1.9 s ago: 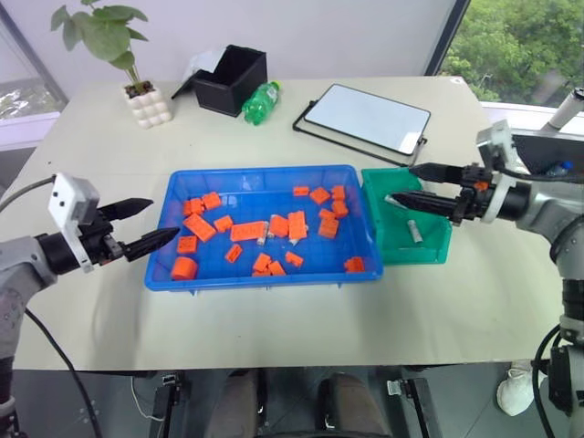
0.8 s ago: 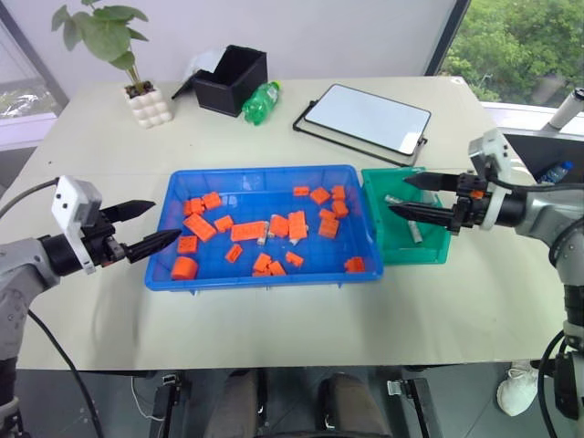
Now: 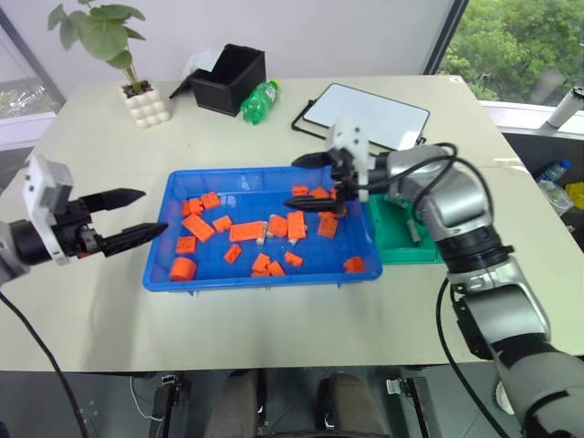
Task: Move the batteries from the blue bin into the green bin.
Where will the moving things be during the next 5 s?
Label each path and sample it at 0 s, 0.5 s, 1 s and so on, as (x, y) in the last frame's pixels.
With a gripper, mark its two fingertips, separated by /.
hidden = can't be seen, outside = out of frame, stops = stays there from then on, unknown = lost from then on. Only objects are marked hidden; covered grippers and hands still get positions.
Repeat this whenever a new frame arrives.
long orange brick: (247, 231) (247, 231) (241, 233) (241, 234) (233, 227) (211, 227) (207, 241) stops
left gripper: (146, 193)/(169, 224) (166, 205)/(191, 238) (171, 207)/(197, 239) (169, 200)/(198, 231) (168, 196)/(197, 226) (171, 195)/(199, 228) (173, 197)/(201, 229) (172, 189)/(203, 218) (162, 175)/(197, 200) (163, 181)/(195, 209) (163, 188)/(193, 219)
right gripper: (291, 163)/(283, 203) (243, 212)/(246, 250) (238, 210)/(238, 245) (238, 219)/(238, 242) (232, 214)/(230, 234) (197, 215)/(194, 236) (188, 195)/(181, 226) (208, 130)/(190, 170) (271, 180)/(242, 199) (263, 201)/(237, 218) (256, 222)/(231, 237)

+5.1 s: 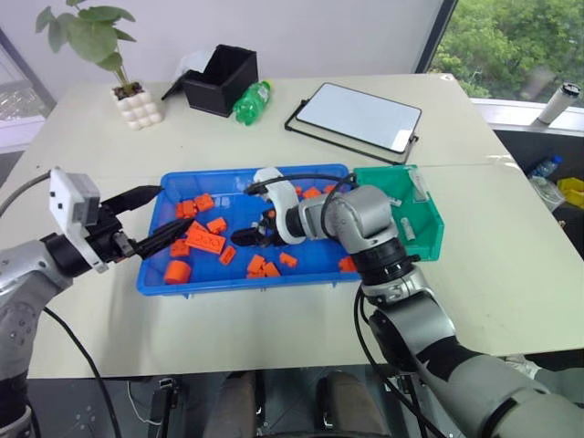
grey battery: (256, 235) (256, 235) (256, 235) (227, 224) (225, 225) stops
long orange brick: (204, 241) (204, 241) (204, 241) (204, 241) (203, 242) (200, 243) (196, 245) (197, 242) (201, 230) (207, 224) (202, 235)
small orange brick: (215, 225) (215, 225) (215, 225) (214, 226) (212, 226) (210, 226) (206, 228) (206, 228) (199, 216) (197, 214) (197, 212)
left gripper: (163, 188)/(194, 219) (165, 191)/(196, 220) (163, 190)/(195, 220) (162, 200)/(192, 230) (153, 206)/(183, 237) (141, 213)/(172, 240) (134, 209)/(169, 235) (133, 205)/(169, 232) (134, 204)/(170, 230) stops
right gripper: (255, 222)/(230, 237) (260, 223)/(235, 238) (260, 230)/(234, 249) (255, 236)/(245, 245) (253, 219)/(229, 235) (231, 219)/(205, 238) (225, 220)/(203, 238) (224, 220)/(203, 235) (221, 222)/(211, 231) (221, 221)/(213, 228) (222, 217)/(203, 240)

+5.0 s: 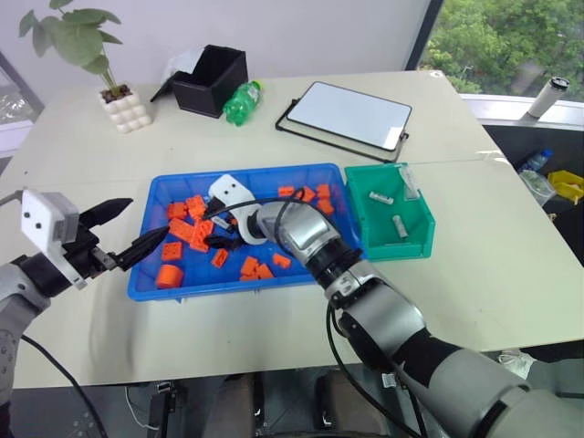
grey battery: (222, 224) (224, 223) (225, 222) (225, 221) (225, 221) (277, 166) (349, 152) (388, 178) (386, 203) (389, 219) hidden
left gripper: (133, 200)/(170, 227) (133, 199)/(170, 226) (133, 198)/(170, 226) (134, 198)/(170, 226) (136, 199)/(171, 228) (155, 195)/(185, 226) (188, 181)/(212, 214) (200, 176)/(222, 208) (199, 183)/(218, 216) (198, 193)/(216, 228) (200, 207)/(220, 243)
right gripper: (222, 217)/(203, 240) (223, 217)/(204, 242) (227, 217)/(213, 241) (227, 217)/(214, 237) (227, 217)/(221, 227) (282, 164)/(277, 172) (353, 151)/(348, 159) (389, 161)/(378, 171) (380, 144)/(357, 160) (325, 162)/(297, 185) (282, 204)/(259, 225)

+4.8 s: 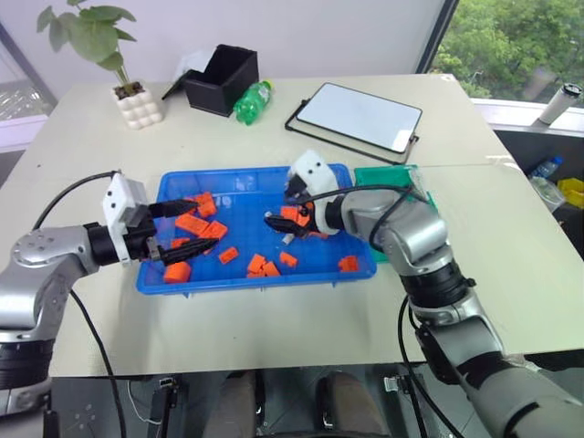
grey battery: (273, 222) (273, 222) (274, 222) (267, 224) (259, 225) (298, 203) (367, 168) (395, 180) (397, 201) (399, 204) hidden
grey battery: (290, 235) (290, 235) (290, 235) (292, 240) (294, 244) stops
square orange brick: (289, 215) (289, 215) hidden hidden hidden hidden (306, 223) stops
long orange brick: (305, 219) hidden hidden hidden (322, 228) stops
square orange brick: (321, 227) hidden (323, 227) hidden hidden hidden (339, 229) (339, 229) (339, 229) (341, 229) hidden
left gripper: (199, 204)/(219, 240) (201, 212)/(222, 246) (200, 208)/(223, 242) (200, 201)/(225, 235) (197, 198)/(223, 231) (199, 195)/(225, 228) (207, 189)/(230, 222) (221, 180)/(240, 213) (226, 178)/(243, 211) (225, 182)/(239, 218) (224, 186)/(238, 222)
right gripper: (287, 198)/(264, 220) (276, 214)/(252, 234) (276, 214)/(253, 235) (274, 222)/(262, 234) (270, 227)/(266, 234) (309, 207)/(304, 214) (377, 174)/(372, 182) (406, 185)/(399, 193) (412, 164)/(389, 180) (374, 163)/(362, 198) (333, 191)/(340, 234)

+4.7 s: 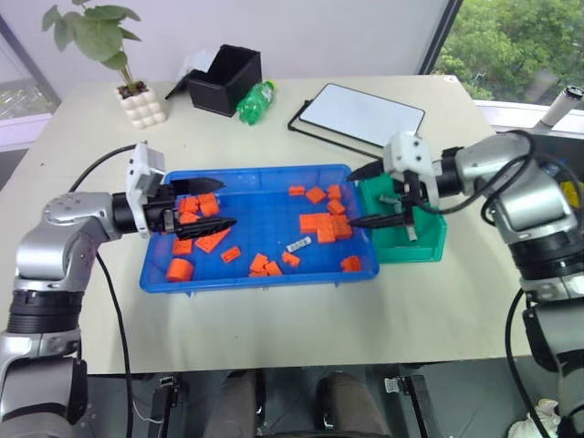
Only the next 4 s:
grey battery: (298, 245) (298, 245) (297, 245) (297, 245) (297, 245) (297, 245) (305, 211) (375, 163) (398, 200)
left gripper: (225, 184)/(237, 221) (223, 188)/(239, 223) (221, 191)/(240, 226) (220, 193)/(242, 226) (218, 189)/(241, 222) (216, 185)/(241, 218) (215, 186)/(240, 221) (229, 178)/(251, 209) (243, 175)/(262, 210)
right gripper: (346, 179)/(349, 224) (325, 198)/(334, 241) (303, 218)/(320, 257) (286, 234)/(307, 271) (289, 238)/(303, 262) (292, 242)/(299, 254) (302, 206)/(307, 215) (381, 160)/(381, 170) (401, 186)/(398, 203)

